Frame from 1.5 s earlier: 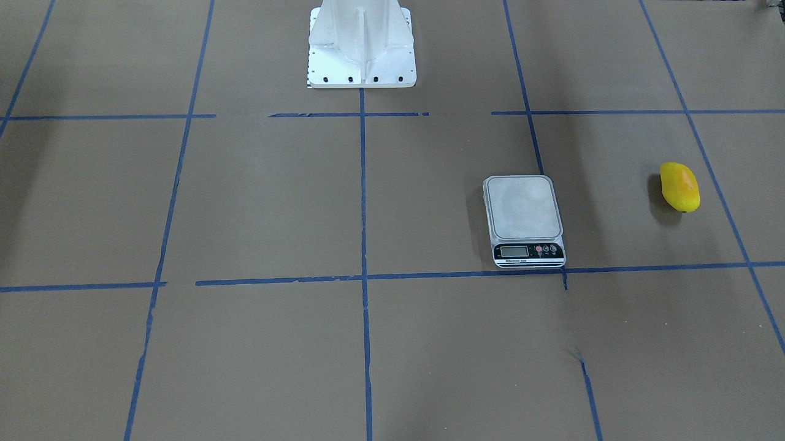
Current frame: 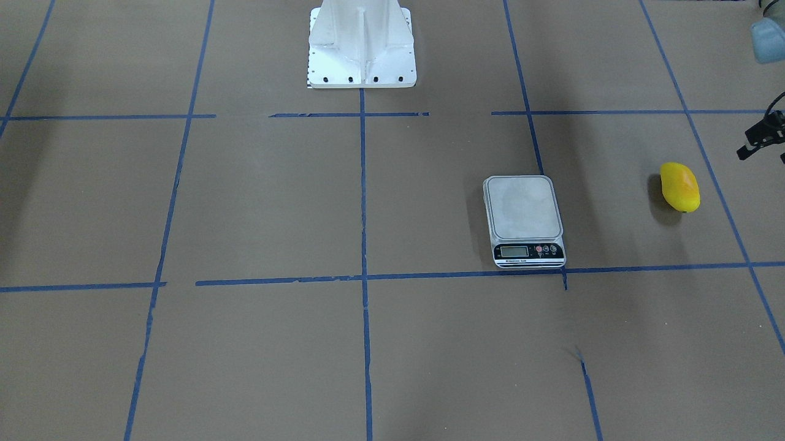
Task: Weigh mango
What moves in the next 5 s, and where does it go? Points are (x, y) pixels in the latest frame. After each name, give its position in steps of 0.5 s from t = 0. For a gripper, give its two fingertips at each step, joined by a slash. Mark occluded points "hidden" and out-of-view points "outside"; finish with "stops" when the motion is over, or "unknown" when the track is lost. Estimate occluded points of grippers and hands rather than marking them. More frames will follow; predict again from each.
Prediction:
yellow mango: (679, 186) (679, 186) (678, 186) (676, 185) (659, 184) (634, 182) (608, 183) (582, 190) (556, 198) (536, 203) (537, 203)
robot's left gripper: (784, 160)/(742, 156) (729, 174)/(690, 169) (708, 183)/(669, 178) (691, 192)/(658, 188) (679, 175)/(654, 171) (658, 171)/(630, 169) (588, 195)/(560, 195) (549, 203)/(523, 203) (550, 207)/(516, 206) (611, 207)/(566, 203) (752, 195)/(698, 187)

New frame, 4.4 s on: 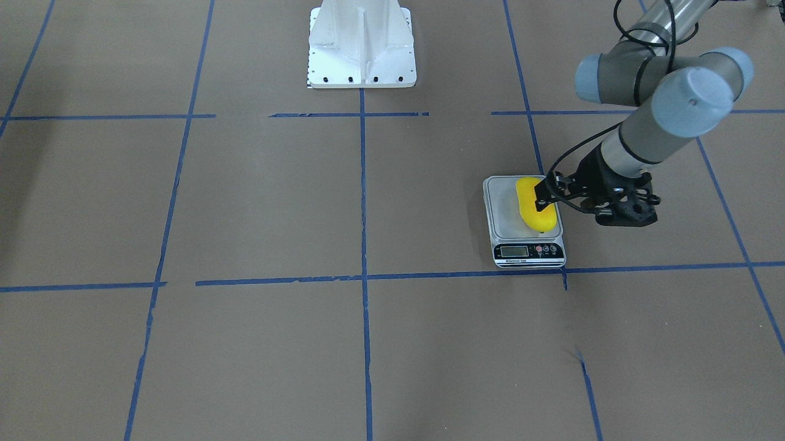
robot's left gripper: (587, 208)/(544, 206) (722, 200)/(669, 192) outside/(774, 158) outside outside outside outside outside outside stops

